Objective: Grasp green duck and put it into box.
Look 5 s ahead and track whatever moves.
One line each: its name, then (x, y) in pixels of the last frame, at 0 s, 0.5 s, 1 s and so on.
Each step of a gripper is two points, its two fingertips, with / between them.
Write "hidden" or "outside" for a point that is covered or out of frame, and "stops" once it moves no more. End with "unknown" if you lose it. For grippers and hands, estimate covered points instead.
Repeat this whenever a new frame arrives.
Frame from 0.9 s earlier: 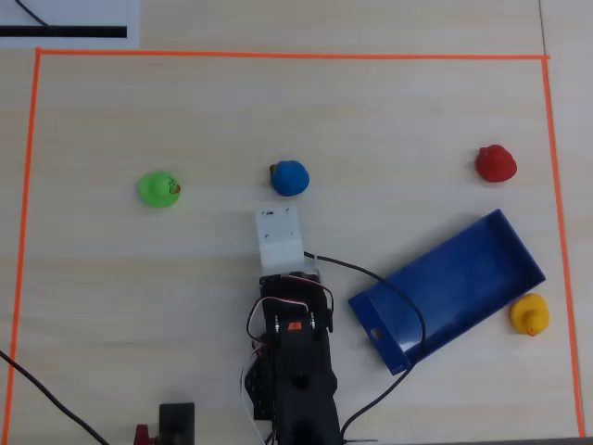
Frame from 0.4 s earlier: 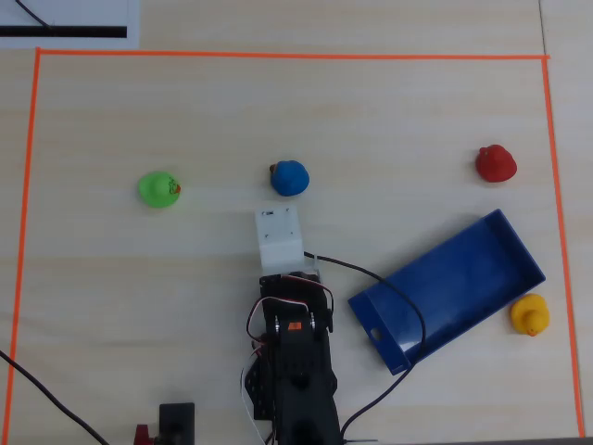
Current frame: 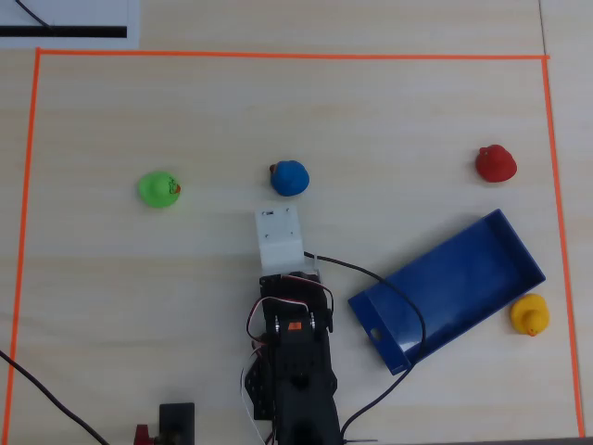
gripper: (288, 277)/(284, 277) (288, 277)/(284, 277) (288, 277)/(284, 277) (289, 276)/(289, 276) (256, 212)/(245, 215) (165, 135)/(117, 153) (169, 154)/(117, 175) (180, 162)/(129, 181) (182, 180)/(134, 200) (180, 169)/(136, 186) (186, 175)/(162, 187)

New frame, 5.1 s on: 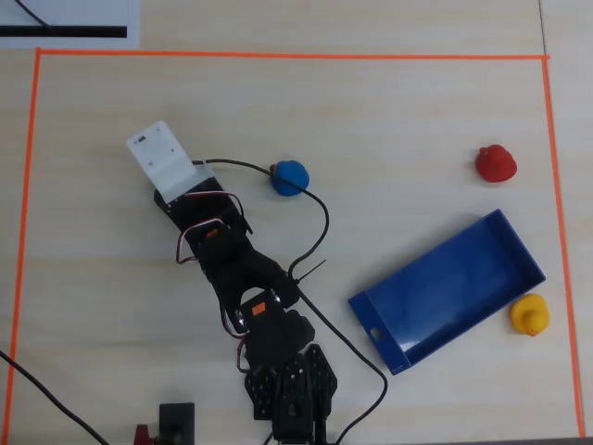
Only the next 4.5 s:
green rubber duck: hidden hidden (460, 159) hidden (489, 262) hidden hidden (471, 265) stops
gripper: (186, 175)/(167, 185) (254, 123)/(245, 123) (498, 182)/(491, 175) (514, 298)/(510, 290) (491, 271)/(486, 264) (485, 271)/(471, 256) (515, 254)/(494, 230) (349, 201)/(349, 201) (286, 264)/(286, 264) (286, 275)/(286, 275)

